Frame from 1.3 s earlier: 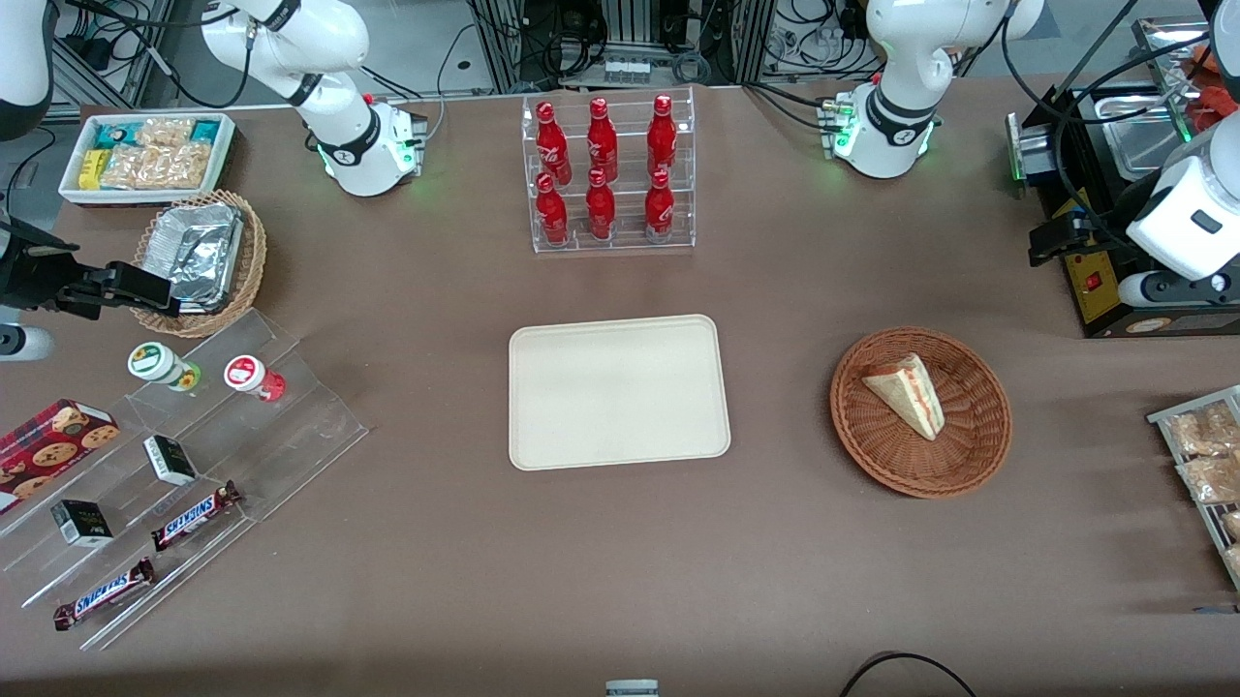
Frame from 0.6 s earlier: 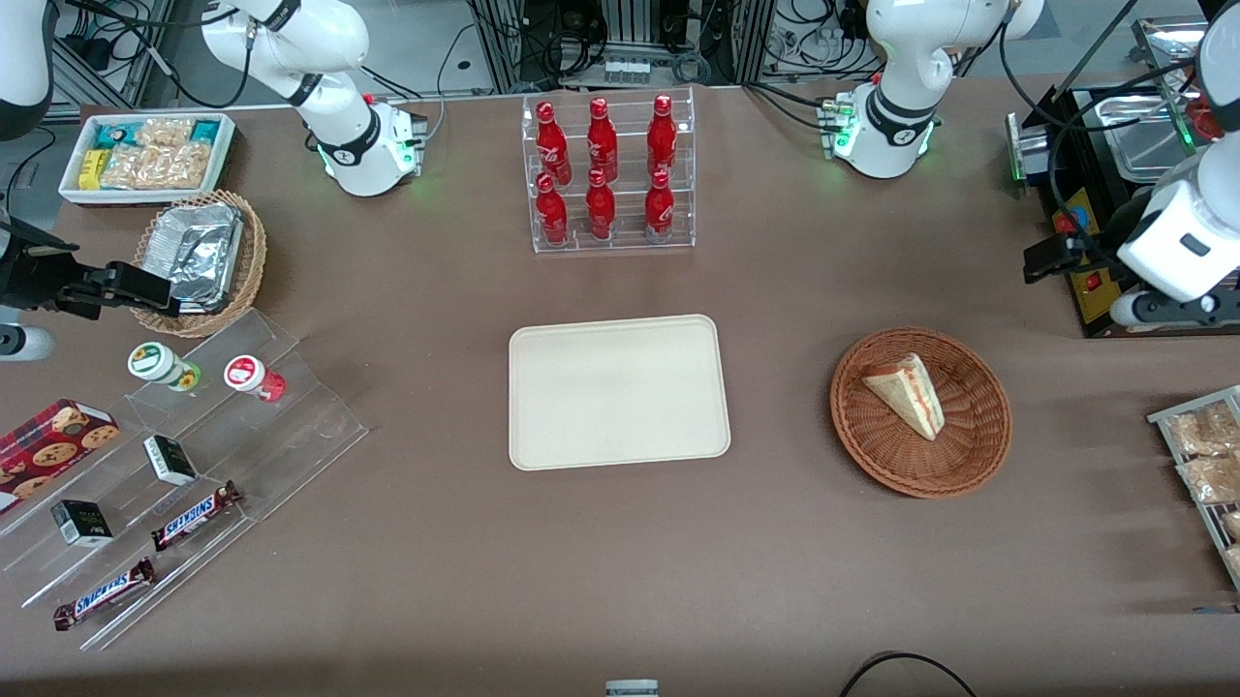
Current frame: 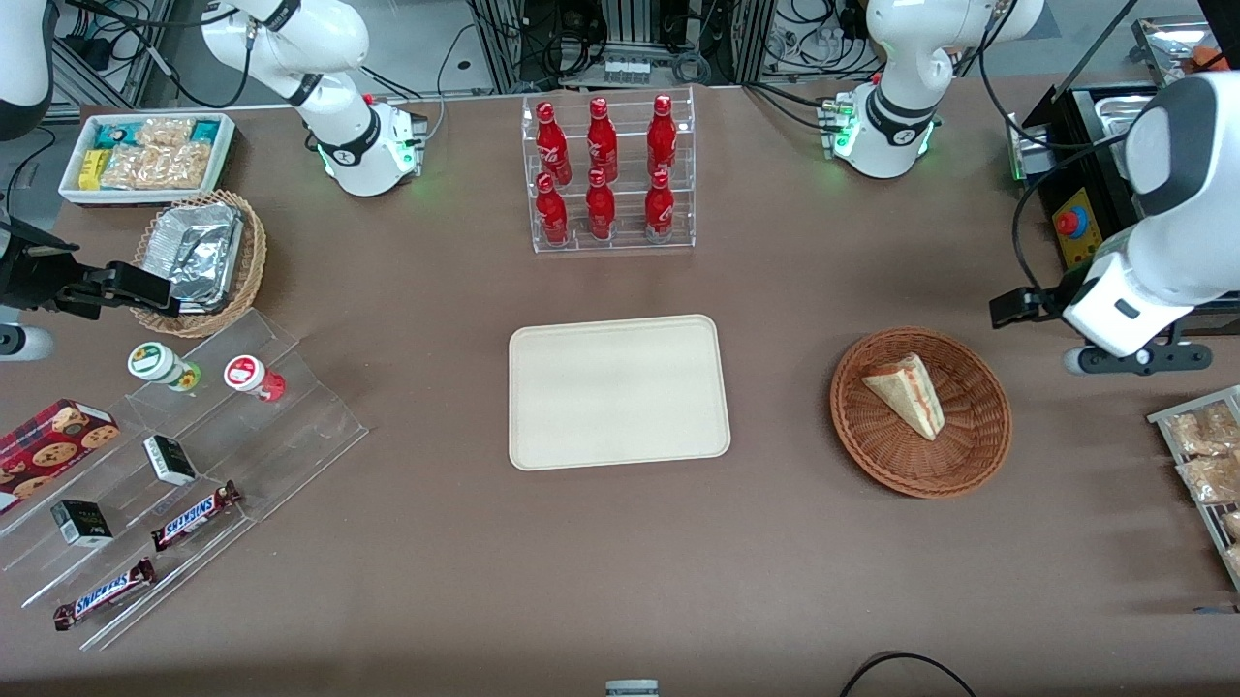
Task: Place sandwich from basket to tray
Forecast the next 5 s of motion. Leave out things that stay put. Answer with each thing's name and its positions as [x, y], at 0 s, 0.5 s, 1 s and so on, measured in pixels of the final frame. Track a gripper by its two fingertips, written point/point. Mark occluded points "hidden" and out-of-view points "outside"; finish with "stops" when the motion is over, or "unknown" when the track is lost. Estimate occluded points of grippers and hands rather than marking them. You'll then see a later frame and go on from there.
triangular sandwich: [907, 395] [907, 395] [907, 395] [907, 395] [907, 395] [907, 395] [907, 395] [909, 390] [907, 383] [863, 377] [795, 374]
gripper: [997, 322]/[1066, 318] [969, 352]/[1031, 342] [949, 376]/[998, 348] [923, 393]/[964, 358] [912, 394]/[950, 359] [904, 396]/[939, 361] [896, 401]/[929, 365] [895, 391]/[915, 369] [899, 369]/[909, 359] [863, 356]/[871, 352] [788, 345]/[797, 343]

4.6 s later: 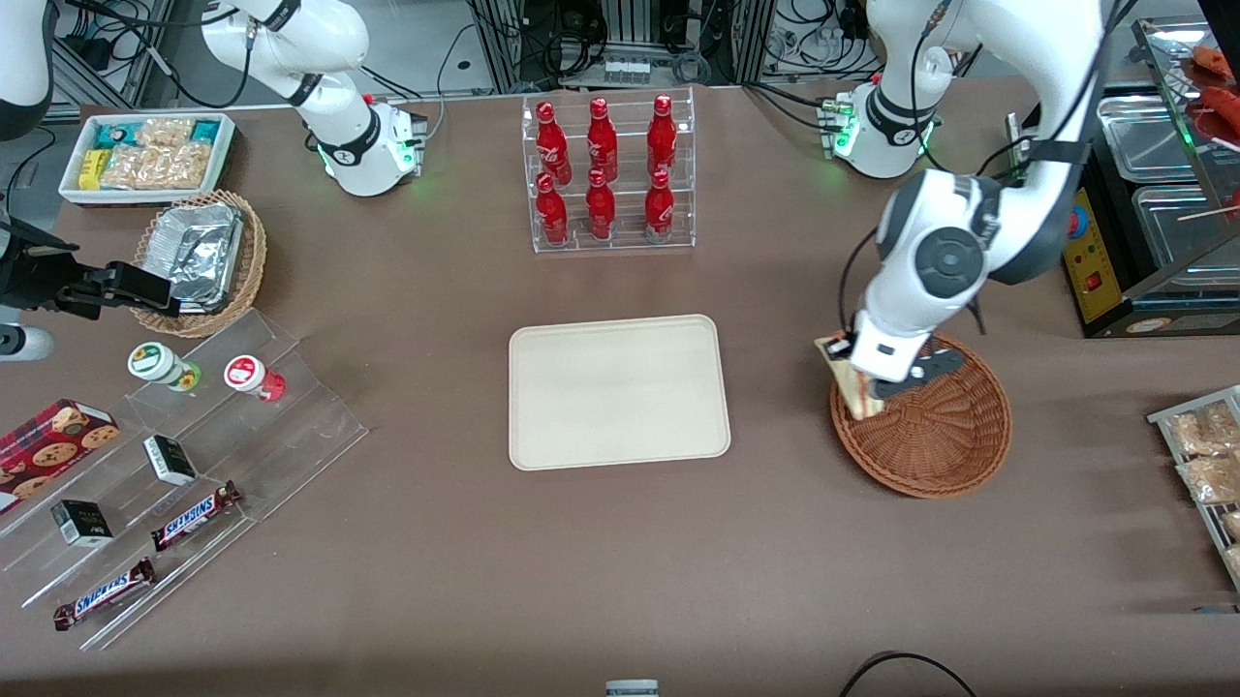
triangular sandwich: [852, 376] [779, 374] [706, 377] [654, 382] [626, 388] stops
gripper: [850, 354]/[859, 350] [773, 344]/[782, 341] [707, 345]/[716, 344] [643, 359]/[652, 358] [615, 368]/[623, 367] [617, 370]/[626, 369] [620, 372]/[628, 370] [612, 372]/[634, 367] [588, 371]/[638, 358] [590, 341]/[647, 328] [675, 364]/[738, 357]

